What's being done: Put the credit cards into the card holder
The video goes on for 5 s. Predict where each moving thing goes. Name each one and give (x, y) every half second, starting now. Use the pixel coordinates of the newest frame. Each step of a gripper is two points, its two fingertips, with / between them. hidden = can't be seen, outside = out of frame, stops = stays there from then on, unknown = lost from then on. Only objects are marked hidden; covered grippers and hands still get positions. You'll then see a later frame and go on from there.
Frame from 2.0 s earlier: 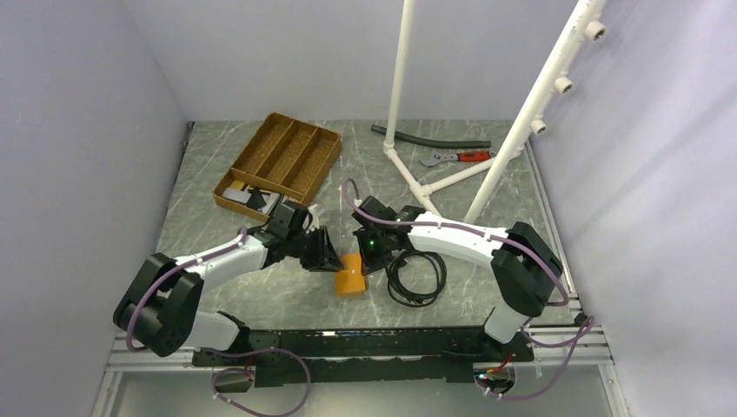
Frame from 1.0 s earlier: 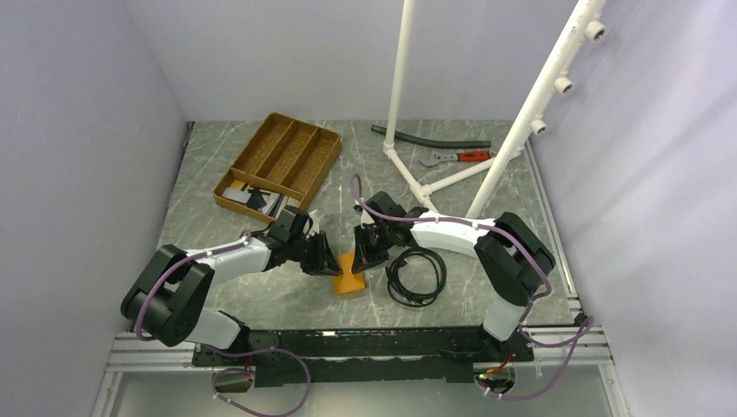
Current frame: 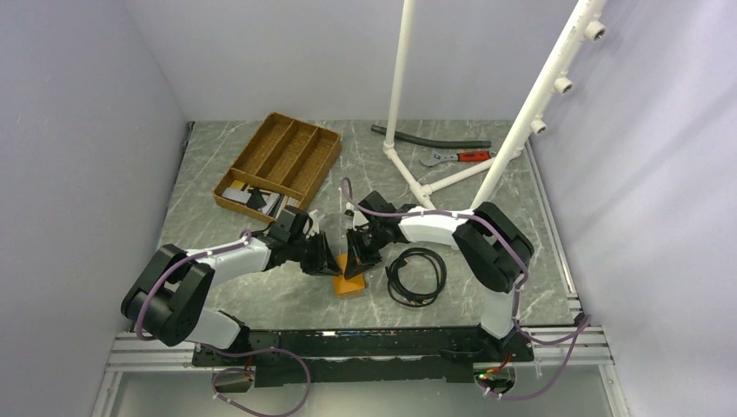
robot's right gripper: (347, 276)/(347, 276) (347, 275)/(347, 275) (341, 274)/(341, 274) (341, 253)/(355, 252) (348, 260)/(364, 257) (352, 265)/(362, 263) stops

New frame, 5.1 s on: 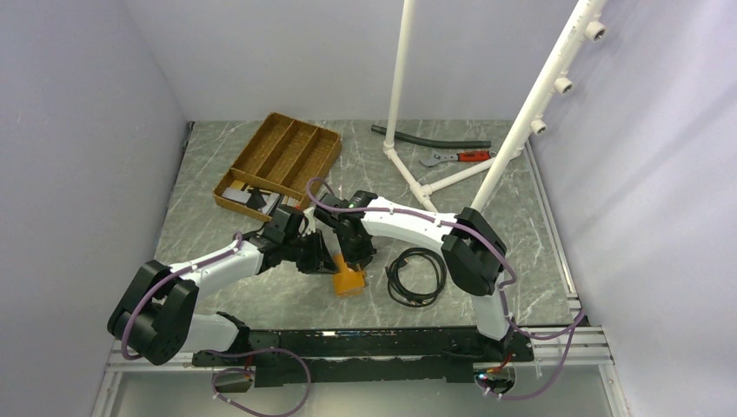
robot's left gripper: (335, 270)/(338, 269) (336, 270)/(338, 270) (335, 270)/(338, 269) (334, 270)/(339, 268) (333, 270)/(340, 268) (321, 273)/(333, 267) (319, 272)/(330, 269) (322, 271)/(332, 269) (326, 268)/(335, 266) stops
robot's right gripper: (357, 269)/(361, 268) (357, 270)/(361, 268) (361, 271)/(361, 271) (363, 266)/(363, 266) (357, 266)/(357, 266) (353, 265)/(354, 265) (358, 269)/(358, 269) (353, 262)/(353, 262) (349, 269)/(350, 269) stops

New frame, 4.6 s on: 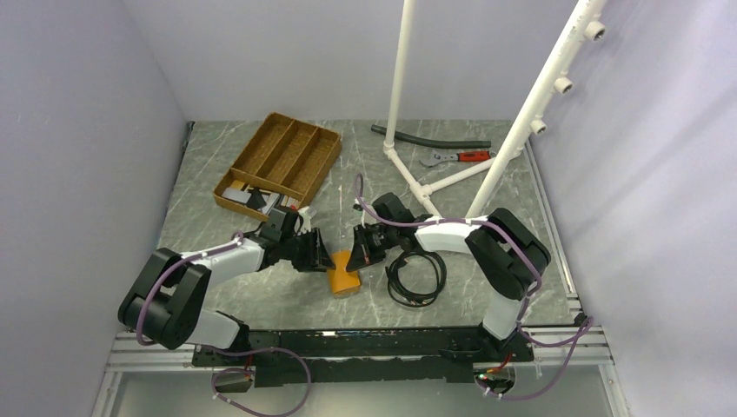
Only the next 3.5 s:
orange card holder: (343, 273) (343, 273) (343, 273) (345, 272) (349, 268) (353, 248) (368, 190) (369, 187)
robot's left gripper: (327, 268)/(335, 266) (329, 267)/(335, 266) (329, 267)/(335, 265) (317, 266)/(332, 261) (275, 264)/(301, 254) (266, 262)/(292, 250) (266, 259)/(293, 248) (250, 189)/(280, 181)
robot's right gripper: (347, 269)/(347, 269) (345, 270)/(345, 270) (339, 273)/(340, 273) (328, 269)/(344, 267) (326, 276)/(351, 262) (344, 244)/(350, 242) (353, 187)/(367, 181) (344, 140)/(385, 124)

